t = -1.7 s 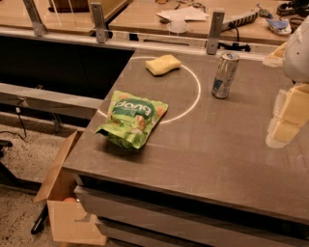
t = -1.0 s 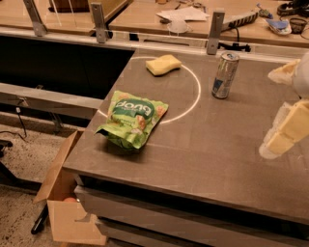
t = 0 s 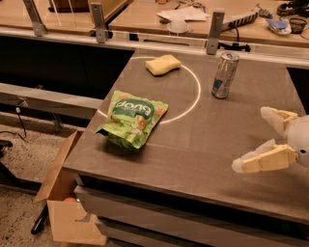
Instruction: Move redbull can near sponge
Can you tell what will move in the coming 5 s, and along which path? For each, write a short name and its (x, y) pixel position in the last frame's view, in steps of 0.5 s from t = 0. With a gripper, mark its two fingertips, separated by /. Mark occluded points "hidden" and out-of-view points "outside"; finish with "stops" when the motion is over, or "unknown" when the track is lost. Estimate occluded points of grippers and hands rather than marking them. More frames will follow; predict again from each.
silver Red Bull can: (225, 75) (225, 75) (225, 75) (225, 75) (225, 75) (225, 75) (225, 75) (225, 75) (225, 75) (219, 72) (200, 62)
robot gripper: (235, 166)/(263, 111) (224, 160)/(254, 107) (212, 153)/(245, 103) (196, 145)/(232, 98) (176, 131)/(218, 89) (167, 117)/(216, 82) (176, 108)/(231, 82) (184, 98)/(244, 80) (191, 88)/(241, 74) (193, 79)/(228, 68) (181, 70)/(206, 59)

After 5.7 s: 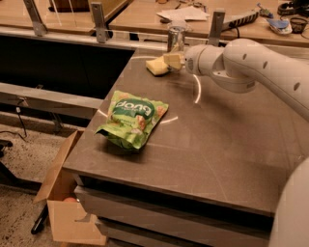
silver Red Bull can: (176, 49) (170, 47) (173, 50) (180, 50) (196, 46) (199, 35) (198, 43) (197, 49) (196, 55) (196, 61) (199, 60)
yellow sponge: (163, 65) (164, 65) (165, 65) (172, 65) (181, 66) stops
robot gripper: (165, 58)/(177, 48) (160, 56)/(172, 46) (162, 59)/(175, 49) (169, 60)/(183, 49) (183, 56)/(198, 45) (185, 48)/(200, 35) (185, 55)/(199, 43) (185, 61)/(198, 49) (184, 66)/(197, 55) (184, 71)/(200, 57) (182, 75)/(207, 52)

